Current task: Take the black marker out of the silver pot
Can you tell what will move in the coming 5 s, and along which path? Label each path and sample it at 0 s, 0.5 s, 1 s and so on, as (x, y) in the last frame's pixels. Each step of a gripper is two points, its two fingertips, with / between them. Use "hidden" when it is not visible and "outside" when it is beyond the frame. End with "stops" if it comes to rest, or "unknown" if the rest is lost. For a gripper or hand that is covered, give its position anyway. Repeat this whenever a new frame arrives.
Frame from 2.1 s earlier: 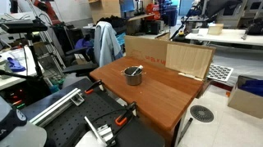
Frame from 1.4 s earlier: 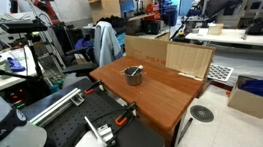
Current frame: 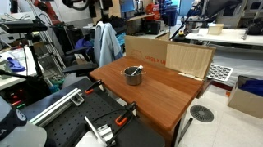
gripper: (106, 23)/(94, 18) (114, 47)/(104, 40) (127, 64)/(117, 55) (137, 74)/(128, 65) (144, 73)/(135, 65) (143, 72)/(135, 64) (143, 72)/(135, 64) (143, 72)/(135, 64) (143, 73)/(135, 65) (143, 76)/(135, 68) (144, 75)/(137, 68)

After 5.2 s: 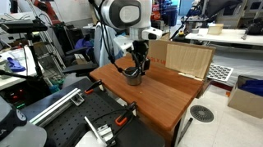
black and white marker: (136, 72) (135, 72) (135, 73) (135, 72) (136, 72) (136, 72) (135, 72) (135, 72) (139, 70) (144, 71) (149, 77)
gripper: (143, 75)/(138, 69) (142, 73)/(140, 71) (142, 73)/(140, 71) (145, 69)/(143, 67) (146, 68)/(143, 65) (147, 69)/(140, 62) (143, 70)/(137, 64) (141, 69)/(139, 67) (144, 67)/(142, 65) (154, 53)/(152, 52) (165, 56)/(163, 54)

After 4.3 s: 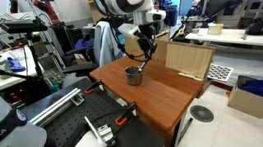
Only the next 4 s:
black and white marker: (142, 67) (147, 74) (151, 81) (155, 88) (156, 92) stops
gripper: (150, 60)/(147, 58) (161, 51)/(158, 49) (169, 66)/(166, 64) (165, 81)/(163, 79) (167, 89)/(164, 87) (167, 93)/(164, 90) (170, 96)/(161, 87) (174, 90)/(162, 80) (180, 60)/(167, 53)

